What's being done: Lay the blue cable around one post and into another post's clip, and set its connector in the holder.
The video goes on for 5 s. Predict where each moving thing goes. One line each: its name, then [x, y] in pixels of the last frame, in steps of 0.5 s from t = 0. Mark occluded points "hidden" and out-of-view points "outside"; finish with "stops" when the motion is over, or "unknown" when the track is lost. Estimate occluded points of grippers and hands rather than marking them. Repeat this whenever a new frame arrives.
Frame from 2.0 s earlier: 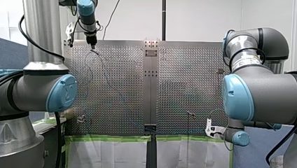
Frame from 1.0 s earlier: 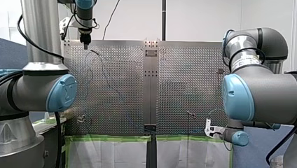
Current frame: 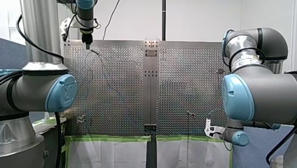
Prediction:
robot's left gripper: [88, 45] [99, 53] [110, 71] [121, 83] [132, 95] [148, 103] [157, 111] [155, 122] [154, 133] [156, 133] [159, 119]

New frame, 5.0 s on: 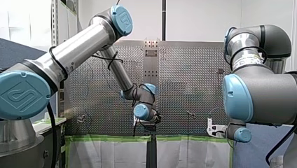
blue cable: [124, 106] [124, 106] [124, 106] [124, 106] [125, 106] [125, 106] [125, 106] [125, 106] [125, 106] [128, 106] [131, 106]
robot's left gripper: [159, 119] [157, 126] [160, 129] [159, 130] [158, 132] [157, 133] [156, 132] [157, 132] [156, 132] [160, 132] [168, 130]
robot's right gripper: [212, 129] [212, 129] [212, 129] [212, 129] [211, 129] [211, 129] [212, 129] [212, 129] [212, 129] [214, 129] [221, 124]

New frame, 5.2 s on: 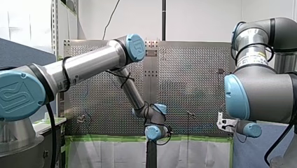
blue cable: [133, 106] [137, 105] [139, 105] stops
robot's left gripper: [170, 132] [175, 125] [176, 122] [178, 115] [178, 118] [176, 121] [181, 117] [181, 115] [180, 116] [177, 120] [176, 125]
robot's right gripper: [224, 123] [231, 122] [229, 120] [228, 119] [228, 119] [227, 120] [228, 119] [229, 117] [228, 117] [226, 118] [227, 120]

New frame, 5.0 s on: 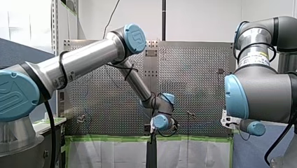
robot's left gripper: [176, 125] [181, 117] [180, 116] [177, 115] [175, 117] [173, 119] [171, 119] [172, 119] [175, 118] [175, 117] [178, 119]
robot's right gripper: [227, 120] [229, 116] [232, 114] [232, 113] [231, 113] [231, 113] [230, 112] [232, 111] [232, 115] [234, 116] [234, 118]

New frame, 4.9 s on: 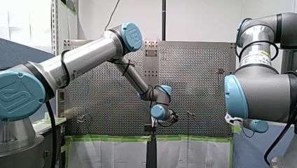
robot's left gripper: [177, 119] [179, 117] [181, 115] [180, 115] [176, 118] [174, 119] [172, 119] [174, 119] [173, 121] [172, 115] [170, 115]
robot's right gripper: [234, 118] [234, 113] [235, 110] [237, 105] [234, 104] [233, 106] [233, 107] stops

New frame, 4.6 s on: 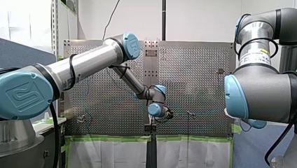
robot's left gripper: [172, 115] [170, 115] [172, 117] [174, 118] [180, 114] [193, 105] [193, 113] [188, 121] [191, 114] [188, 112] [184, 120]

